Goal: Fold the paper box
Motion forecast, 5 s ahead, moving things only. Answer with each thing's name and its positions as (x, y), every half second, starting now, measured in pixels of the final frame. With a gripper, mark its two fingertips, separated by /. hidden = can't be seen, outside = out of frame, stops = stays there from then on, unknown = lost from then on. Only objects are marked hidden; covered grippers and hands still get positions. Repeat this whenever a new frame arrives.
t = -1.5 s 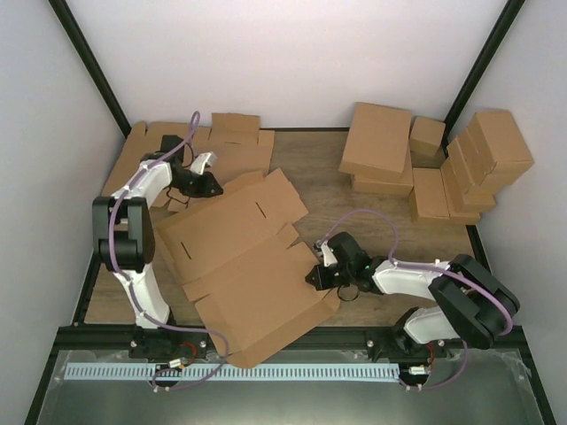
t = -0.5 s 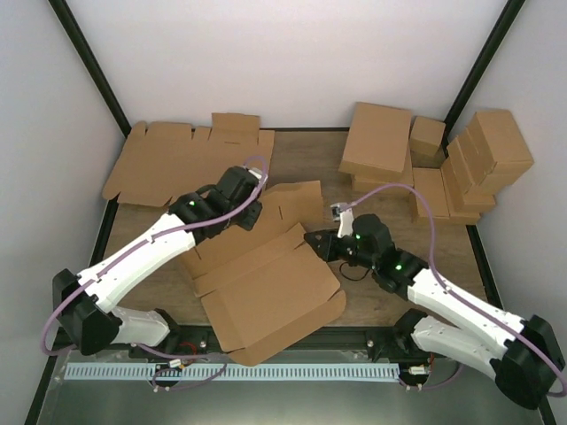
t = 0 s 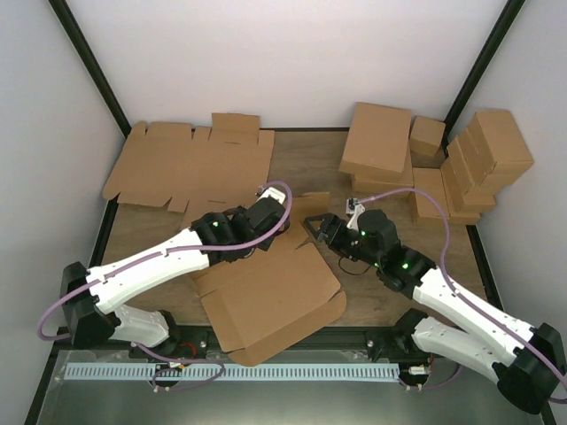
brown cardboard box blank: (262, 277) (266, 279) (269, 280) (272, 282) stops
robot's left gripper: (261, 217)/(262, 217) (268, 222)/(269, 222) (272, 226)/(273, 226) (266, 224)/(291, 240) (253, 198)/(281, 208) (273, 211)/(286, 215) (276, 212)/(286, 216) (276, 212)/(285, 216) (278, 213)/(287, 217) stops
robot's right gripper: (305, 220)/(319, 231) (296, 213)/(304, 224) (292, 204)/(299, 213) (295, 210)/(295, 210) (296, 212)/(296, 212) (296, 213)/(298, 215) (302, 213)/(314, 218) (326, 212)/(344, 211) (317, 207)/(322, 206) (304, 223)/(308, 222) (306, 225)/(310, 224)

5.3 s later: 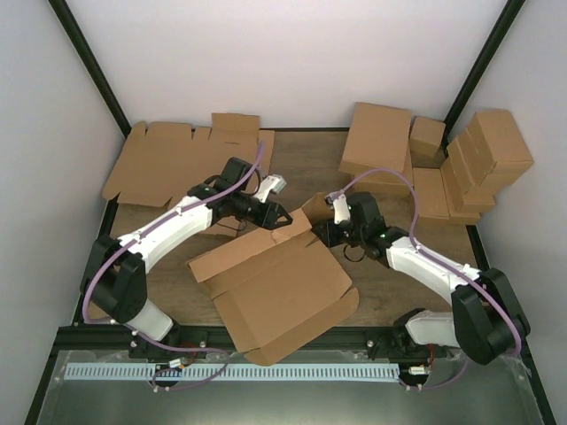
robot's left gripper: (283, 218)/(290, 221) (283, 219)/(291, 222) (283, 218)/(291, 222) (282, 220)/(289, 223) (281, 221)/(289, 224) (281, 221)/(289, 225) (271, 213)/(279, 215) (271, 214)/(279, 216) (269, 211)/(277, 213) (267, 210)/(274, 212) (269, 218)/(275, 220)
robot's right gripper: (311, 228)/(316, 227) (316, 230)/(323, 230) (324, 223)/(324, 223) (323, 228)/(323, 228) (310, 235)/(310, 235) (304, 244)/(304, 244) (304, 238)/(304, 238) (314, 230)/(314, 230) (299, 232)/(299, 232) (294, 243)/(294, 243) (296, 237)/(296, 237)

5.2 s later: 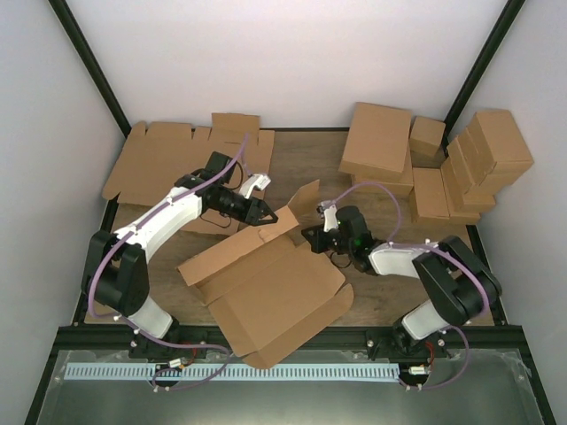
brown cardboard box blank: (266, 282) (266, 282) (266, 282) (266, 282) (266, 282) (267, 282) (268, 283) (267, 285) (259, 294) (251, 302) (248, 306)
robot's right gripper: (303, 231)/(303, 231) (316, 220)/(320, 220) (322, 204)/(343, 198) (304, 188)/(321, 165) (305, 196)/(311, 168) (309, 203)/(310, 192) (310, 199)/(310, 199) (304, 201)/(304, 200) (303, 214)/(303, 214) (310, 233)/(310, 233) (303, 240)/(305, 239)

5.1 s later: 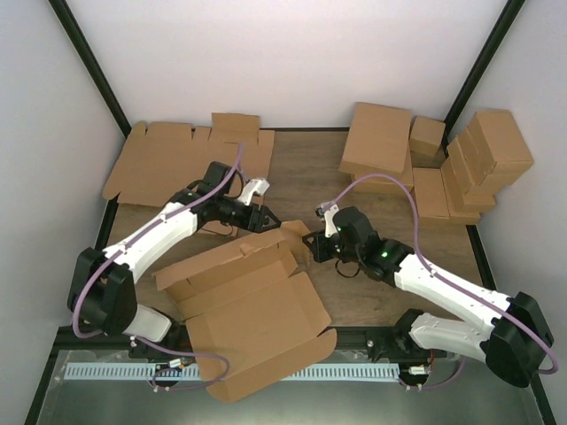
brown cardboard box blank: (247, 307) (245, 303) (244, 303) (248, 295) (250, 295) (251, 299) (251, 300) (251, 300) (251, 293) (261, 287) (263, 280)
robot's left gripper: (268, 221)/(279, 224) (252, 216)/(271, 223) (254, 226)/(270, 230) (246, 211)/(264, 213) (243, 223)/(259, 223) (246, 232)/(261, 232) (245, 232)/(261, 232) (245, 231)/(260, 230) (236, 224)/(249, 219) (236, 220)/(246, 215) (232, 219)/(245, 213)
robot's right gripper: (303, 239)/(305, 239) (301, 237)/(303, 236) (298, 235)/(301, 234) (280, 208)/(282, 207) (280, 226)/(282, 225) (282, 239)/(290, 236) (279, 241)/(291, 235) (284, 249)/(292, 244) (279, 231)/(279, 231) (273, 217)/(273, 217) (265, 209)/(265, 209)

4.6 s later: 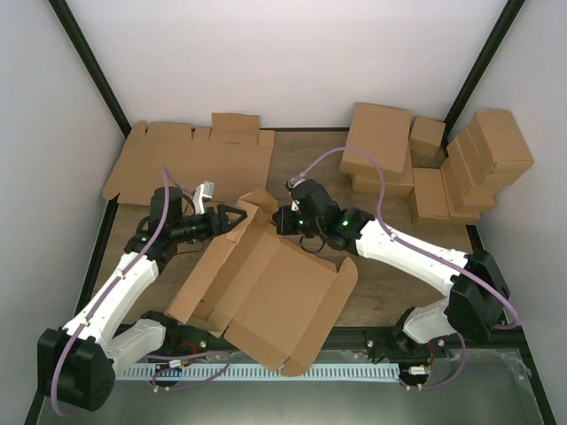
brown cardboard box blank: (262, 286) (263, 279) (266, 280) (268, 282) (268, 282) (267, 281) (266, 280) (270, 281) stops
robot's left gripper: (236, 220)/(246, 215) (231, 218)/(244, 212) (232, 222)/(248, 219) (237, 225)/(257, 227) (237, 223)/(258, 227) (235, 221)/(254, 223) (233, 221)/(253, 223) (234, 220)/(252, 224) (235, 224)/(253, 228) (236, 223)/(257, 227) (244, 222)/(261, 224)
robot's right gripper: (273, 217)/(273, 217) (264, 208)/(264, 208) (266, 213)/(266, 212) (269, 213)/(269, 213) (269, 214)/(269, 214) (271, 221)/(280, 216) (293, 248)/(315, 235) (302, 253)/(311, 251) (306, 251)/(310, 252) stops

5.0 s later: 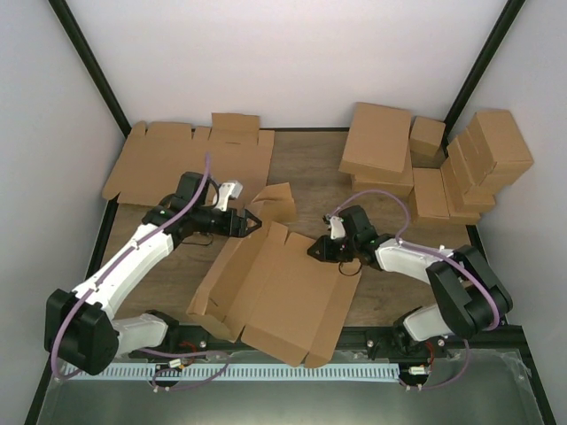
brown cardboard box blank: (274, 281) (279, 285) (279, 285) (279, 285) (279, 285) (279, 285) (278, 285) (275, 286) (273, 295) (272, 306) (274, 308)
robot's left gripper: (244, 222)/(261, 224) (242, 224)/(258, 226) (242, 225)/(258, 227) (241, 227)/(257, 229) (239, 228)/(256, 231) (240, 228)/(256, 231) (240, 228)/(256, 230) (236, 228)/(253, 231) (235, 232)/(253, 235) (244, 237)/(262, 242) (246, 234)/(268, 241)
robot's right gripper: (308, 251)/(310, 252) (307, 237)/(308, 237) (310, 245)/(310, 245) (310, 246)/(310, 246) (306, 218)/(310, 216) (295, 210)/(307, 201) (294, 208)/(300, 203) (286, 216)/(286, 215) (279, 233)/(280, 232) (284, 239)/(284, 239) (289, 243)/(289, 243)

